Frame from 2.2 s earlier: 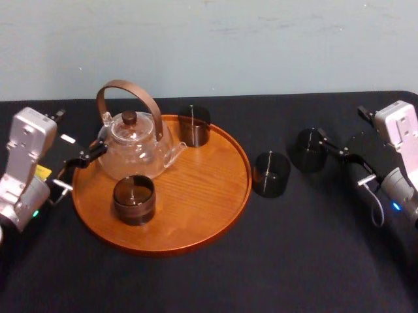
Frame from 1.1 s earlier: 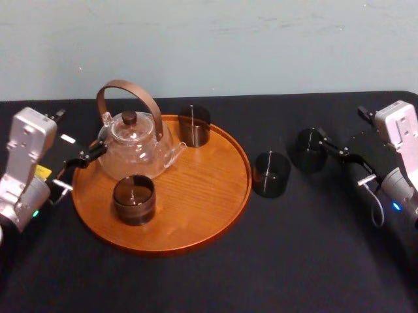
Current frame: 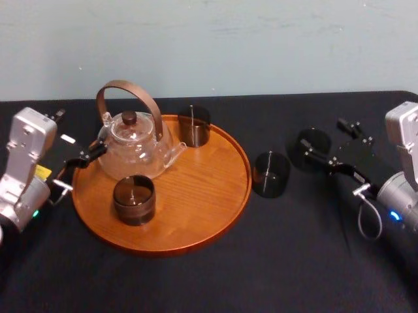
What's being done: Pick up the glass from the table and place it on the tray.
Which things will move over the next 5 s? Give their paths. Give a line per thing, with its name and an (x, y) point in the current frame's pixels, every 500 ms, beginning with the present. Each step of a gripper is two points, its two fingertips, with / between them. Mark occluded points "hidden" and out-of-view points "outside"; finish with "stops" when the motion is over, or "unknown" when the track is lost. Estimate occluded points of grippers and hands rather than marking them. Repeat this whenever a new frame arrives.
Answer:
dark glass cup: (271, 175) (271, 175) (271, 175) (271, 175) (271, 175) (271, 175) (270, 176) (270, 175) (268, 172) (246, 175) (214, 179)
robot's right gripper: (303, 138)/(337, 120) (279, 165)/(311, 148) (272, 182)/(302, 166) (265, 182)/(295, 167) (259, 177)/(288, 162) (252, 176)/(281, 161) (250, 177)/(279, 161) (251, 176)/(278, 162) (249, 171)/(275, 157) (228, 176)/(254, 158) (193, 181)/(217, 162)

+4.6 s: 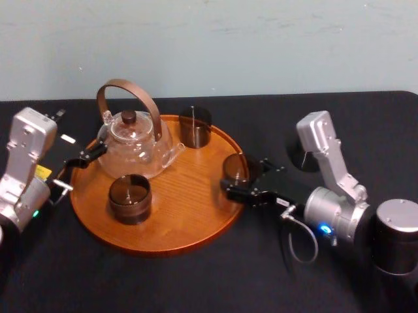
dark glass cup: (240, 176) (208, 180) (197, 187) (192, 191) (191, 193) stops
robot's right gripper: (220, 178)/(245, 160) (187, 182)/(212, 162) (174, 189)/(197, 169) (173, 195)/(196, 175) (171, 196)/(194, 177) (173, 188)/(198, 166) (178, 180)/(205, 157) (192, 177)/(220, 153) (238, 176)/(267, 155) (277, 175)/(307, 161) (306, 168)/(338, 158)

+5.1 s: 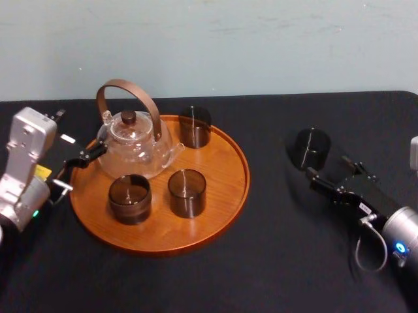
dark glass cup: (312, 150) (312, 150) (312, 150) (312, 149) (312, 148) (312, 147) (312, 147) (313, 147) (313, 147) (307, 143) (279, 143)
robot's right gripper: (311, 166)/(342, 157) (314, 160)/(345, 152) (307, 157)/(337, 149) (305, 152)/(334, 145) (299, 147)/(328, 139) (296, 144)/(324, 137) (295, 145)/(323, 137) (296, 144)/(324, 137) (296, 144)/(322, 137) (292, 142)/(317, 133) (262, 142)/(286, 129)

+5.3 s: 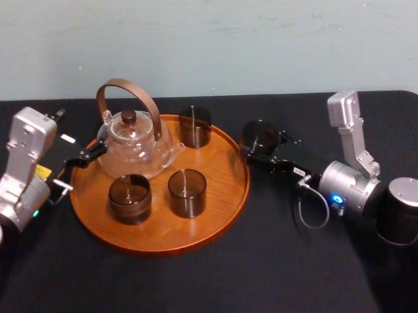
dark glass cup: (259, 143) (240, 144) (229, 149) (225, 151) (225, 152) stops
robot's right gripper: (242, 144)/(266, 130) (223, 145)/(245, 131) (212, 150)/(234, 135) (208, 151)/(230, 136) (208, 150)/(230, 136) (209, 149)/(233, 133) (213, 142)/(237, 125) (237, 132)/(263, 116) (273, 134)/(301, 120) (304, 129)/(334, 120) (307, 131)/(337, 123)

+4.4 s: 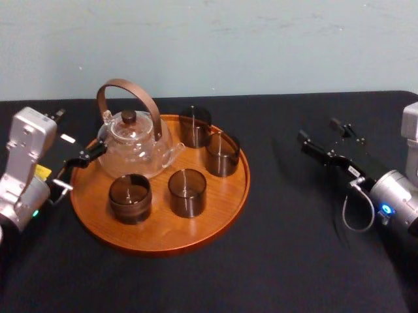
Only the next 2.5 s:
robot's right gripper: (302, 129)/(332, 119) (307, 131)/(337, 122) (307, 130)/(338, 121) (309, 125)/(341, 115) stops

